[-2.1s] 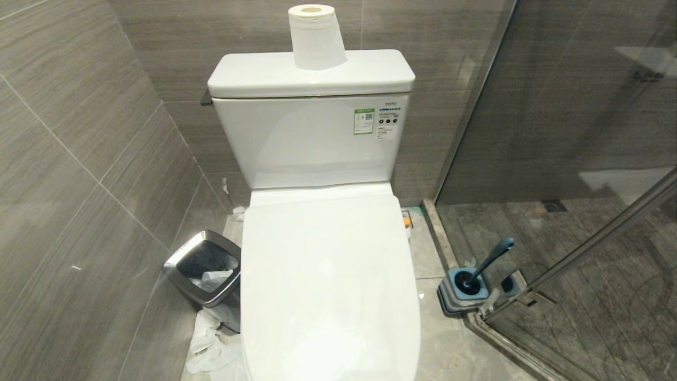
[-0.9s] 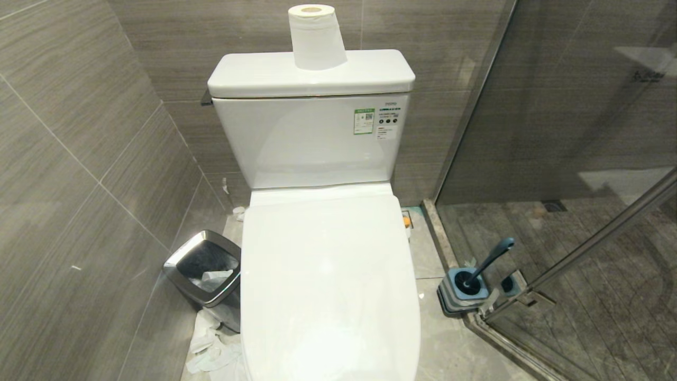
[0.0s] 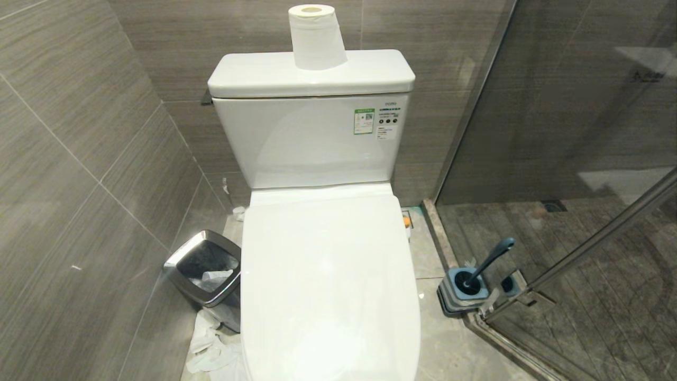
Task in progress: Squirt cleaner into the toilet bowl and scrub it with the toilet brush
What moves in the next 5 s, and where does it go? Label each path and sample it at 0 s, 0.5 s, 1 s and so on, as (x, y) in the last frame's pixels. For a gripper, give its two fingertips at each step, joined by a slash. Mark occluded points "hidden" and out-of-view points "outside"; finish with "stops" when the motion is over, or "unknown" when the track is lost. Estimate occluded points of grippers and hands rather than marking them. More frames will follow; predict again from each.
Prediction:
robot's left gripper: outside outside (72, 201)/(74, 201) (143, 194)/(144, 194) (174, 232)/(174, 232) (191, 282)/(191, 282) (191, 303)/(192, 303) (194, 307)/(195, 304) (199, 311)/(204, 302) (211, 328)/(217, 319) (226, 331)/(233, 326)

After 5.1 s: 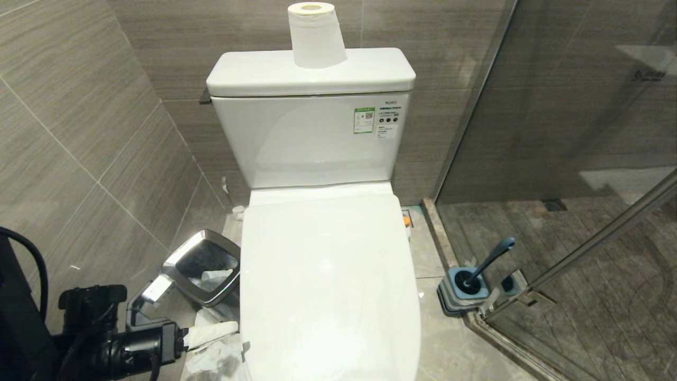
white toilet lid and seat: (330, 296) (330, 296) (330, 296) (330, 296) (330, 296) (331, 296) (331, 295) (331, 294) (332, 292) (327, 282) (324, 249)
robot's left gripper: (229, 333)/(236, 328) (236, 335)/(246, 332) (240, 344)/(250, 347) (245, 348)/(256, 352) (248, 346)/(261, 352) (248, 349)/(262, 354) (253, 352)/(260, 354) (252, 344)/(254, 345) (251, 323)/(249, 313) (251, 278)/(242, 253) (245, 250)/(227, 212)

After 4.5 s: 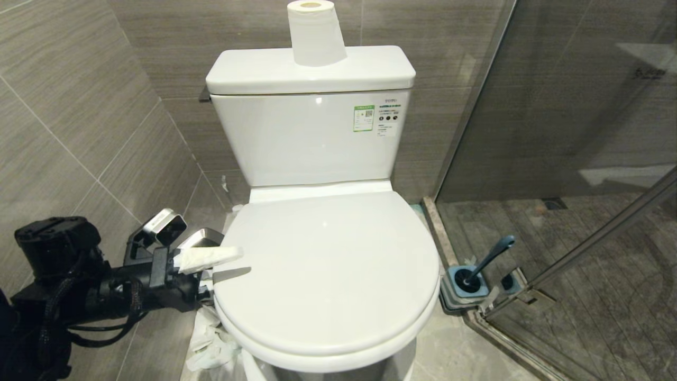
white toilet lid and seat: (326, 279) (324, 247) (322, 214) (318, 172) (316, 135) (314, 108) stops
robot's left gripper: (251, 276)/(241, 250) (245, 248)/(225, 209) (237, 223)/(209, 176) (234, 188)/(201, 138) (237, 143)/(204, 92) (241, 109)/(214, 66) (248, 108)/(230, 76) (256, 118)/(242, 91) (256, 116)/(242, 91) (241, 101)/(219, 63) (175, 44)/outside

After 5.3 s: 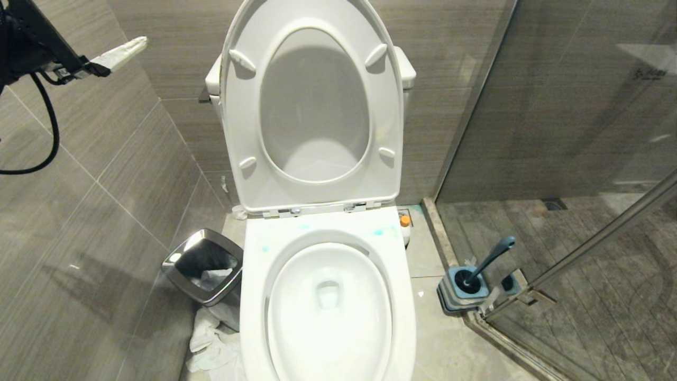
robot's left gripper: (150, 41)/outside (172, 81)/(129, 14) (191, 145)/(172, 68) (149, 125)/(173, 109) (89, 14)/(115, 15) outside outside outside outside outside outside

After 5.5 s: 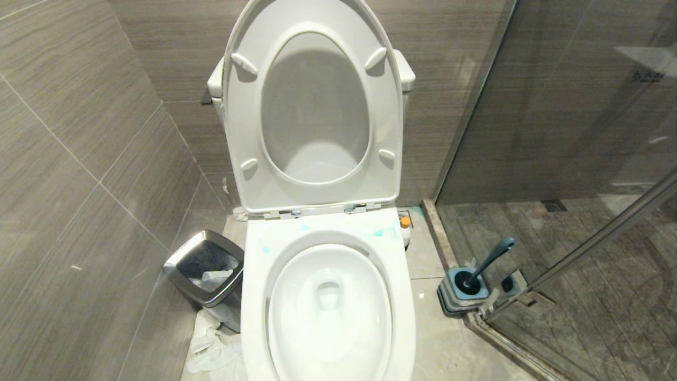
white toilet lid and seat: (314, 105) (314, 105) (314, 105) (314, 105) (314, 105) (314, 105) (314, 105) (314, 105) (312, 102) (306, 92) (299, 82)

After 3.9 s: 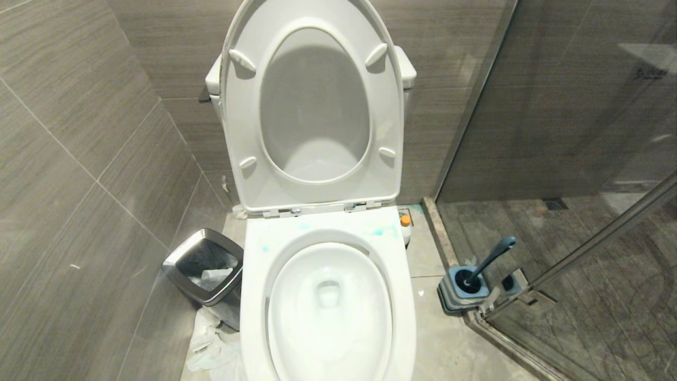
white toilet lid and seat: (314, 105) (307, 95) (301, 85) (295, 77) (292, 73) (285, 67) (274, 61) stops
robot's right gripper: outside outside outside outside outside outside outside outside (620, 348)/(621, 347) (524, 295)/(525, 295) (498, 249)/(499, 249)

